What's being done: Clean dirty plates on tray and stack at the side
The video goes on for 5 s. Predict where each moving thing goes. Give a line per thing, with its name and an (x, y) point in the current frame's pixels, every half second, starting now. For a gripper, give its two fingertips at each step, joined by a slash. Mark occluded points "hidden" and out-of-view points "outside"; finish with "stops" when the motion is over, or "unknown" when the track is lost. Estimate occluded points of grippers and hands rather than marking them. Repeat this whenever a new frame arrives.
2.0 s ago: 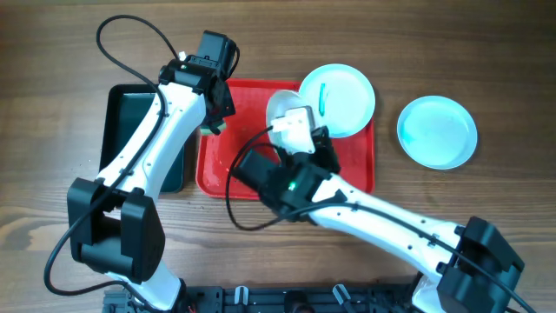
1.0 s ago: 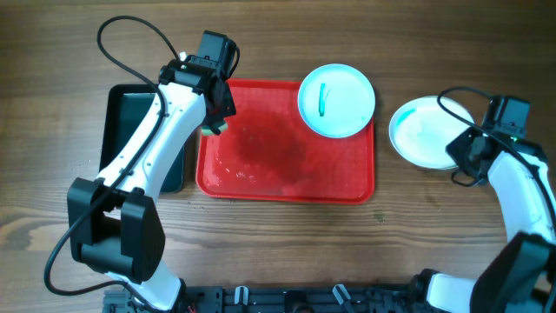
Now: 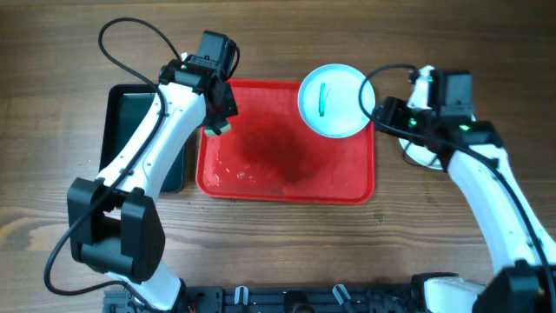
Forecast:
light blue plate: (336, 101) (336, 101) (317, 127) (302, 149) (302, 149) (296, 142) (277, 133) (266, 132) (263, 133) (264, 134) (262, 139)
green sponge: (216, 125) (217, 125) (218, 124) (219, 123) (220, 123) (221, 122) (229, 116) (235, 122) (237, 135) (265, 140) (262, 141)
robot's left gripper: (212, 113)/(212, 113) (212, 112)/(212, 112) (213, 110)/(213, 110) (215, 110)/(215, 110) (215, 109)/(215, 109) (215, 108)/(215, 108) (217, 105)/(217, 105) (251, 120)/(251, 120) (232, 137)/(232, 137) (274, 137)/(274, 137) (256, 123)/(256, 123)
robot's right gripper: (375, 112)/(397, 119) (359, 118)/(372, 122) (346, 141)/(347, 141) (330, 148)/(346, 147) (329, 130)/(339, 127) (334, 143)/(334, 143) (305, 139)/(305, 139) (303, 140)/(304, 140) stops

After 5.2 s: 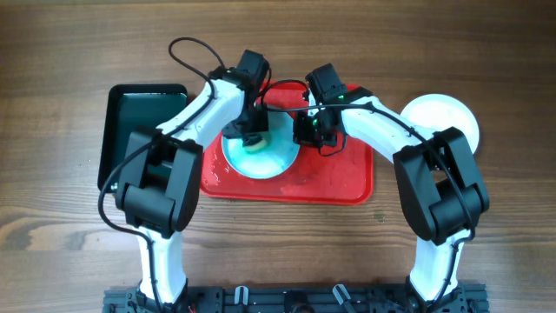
light blue plate: (261, 142) (260, 139) (259, 140) (271, 132) (295, 126) (316, 123) (337, 119) (372, 120) (427, 129) (438, 130) (438, 130)
green sponge: (254, 142) (253, 129) (249, 144) (253, 129) (225, 103) (227, 107) (228, 111) stops
robot's left gripper: (252, 137)/(252, 137) (263, 120)/(263, 120) (256, 155)/(256, 155) (242, 99)/(242, 99) (225, 95)/(225, 95) (227, 100)/(227, 100) stops
robot's right gripper: (297, 141)/(298, 141) (297, 139)/(297, 139) (296, 140)/(297, 140) (298, 140)/(299, 140) (351, 106)/(351, 106) (348, 99)/(348, 99) (357, 123)/(358, 123) (463, 121)/(463, 121) (470, 145)/(483, 156) (380, 124)/(400, 127) (370, 141)/(375, 141)

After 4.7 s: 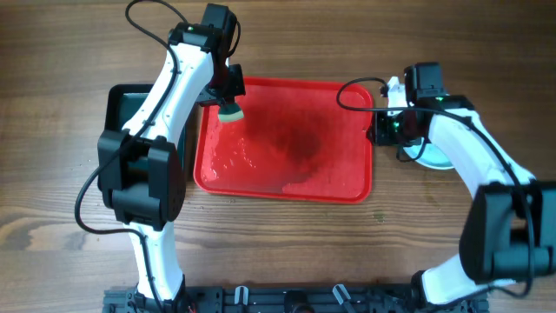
green sponge: (229, 113) (229, 113) (229, 113) (206, 116) (160, 138) (143, 150) (144, 147) stops
robot's left gripper: (228, 100)/(228, 100) (228, 100)/(228, 100) (228, 100)/(228, 100) (205, 104)/(205, 104) (139, 119)/(140, 119) (133, 142)/(151, 138) (124, 108)/(149, 101) (109, 105)/(159, 94) stops
robot's right gripper: (369, 135)/(383, 136) (370, 139)/(374, 139) (368, 137)/(369, 137) (364, 135)/(380, 134) (352, 120)/(371, 119) (346, 123)/(367, 121) (349, 111)/(375, 107) (368, 92)/(406, 83) (359, 94)/(403, 83) (368, 88)/(411, 99) (403, 136)/(458, 124)

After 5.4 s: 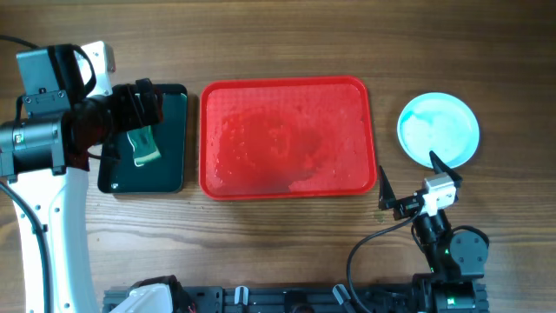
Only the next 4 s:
robot's left gripper: (110, 107)/(160, 96) (110, 107)/(160, 96) (115, 109)/(166, 100) (126, 128)/(183, 134) (145, 155)/(195, 161) (152, 161)/(199, 165) stops

